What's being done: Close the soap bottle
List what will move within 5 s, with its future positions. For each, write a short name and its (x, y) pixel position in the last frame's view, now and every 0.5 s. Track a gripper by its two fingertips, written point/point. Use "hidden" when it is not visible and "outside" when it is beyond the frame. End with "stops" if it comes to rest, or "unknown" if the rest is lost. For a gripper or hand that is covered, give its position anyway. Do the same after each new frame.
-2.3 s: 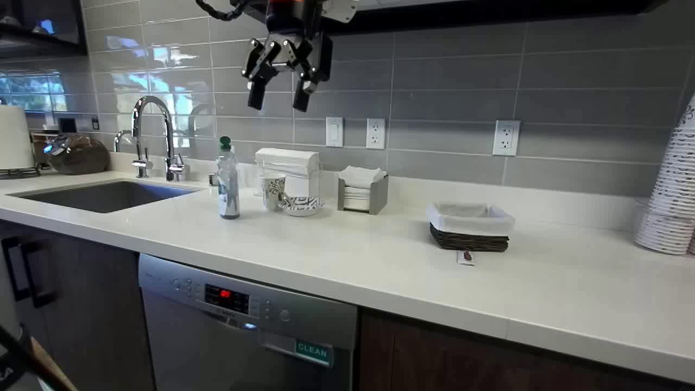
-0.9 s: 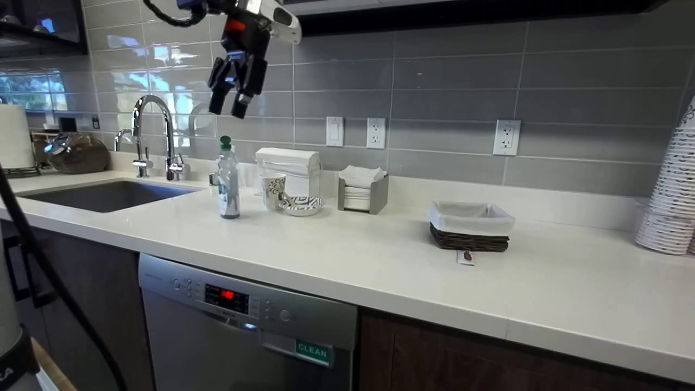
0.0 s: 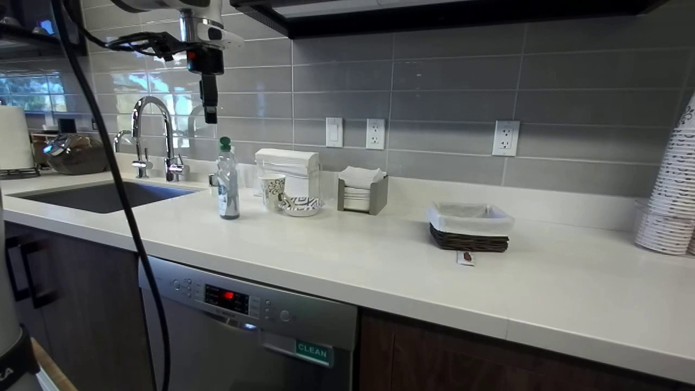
gripper: (215, 123)/(212, 123) (222, 123)/(217, 125) (218, 132)/(214, 133) (224, 129)/(217, 131) (224, 135)/(216, 136) (229, 138)/(223, 139) (229, 142)/(226, 142) (227, 139)/(221, 140) stops

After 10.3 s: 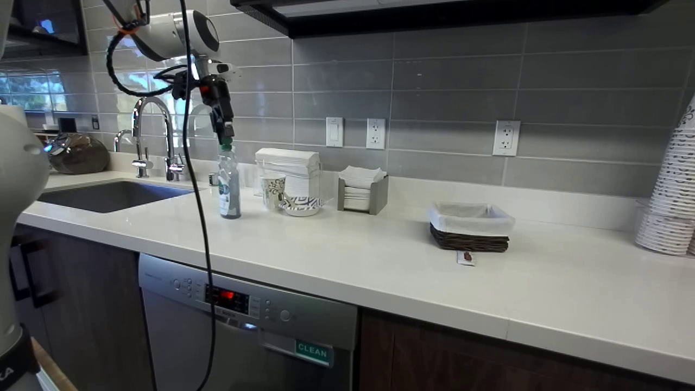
gripper: (232, 136)/(226, 143) (232, 140)/(226, 147) (232, 143)/(227, 149) (231, 145)/(227, 149) (230, 145)/(227, 148) (229, 130)/(223, 137) (225, 125)/(222, 126) (225, 133)/(225, 133) (227, 138)/(227, 138) stops

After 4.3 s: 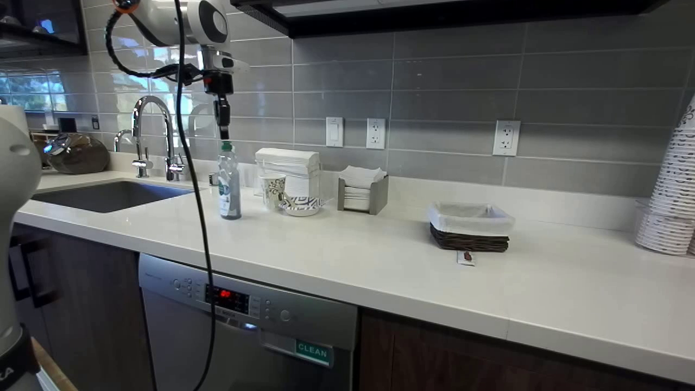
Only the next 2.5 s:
gripper: (227, 139)/(227, 139) (226, 141)/(226, 141) (225, 141)/(225, 141) (225, 134)/(223, 134) (217, 107)/(204, 111) (221, 75)/(198, 81)

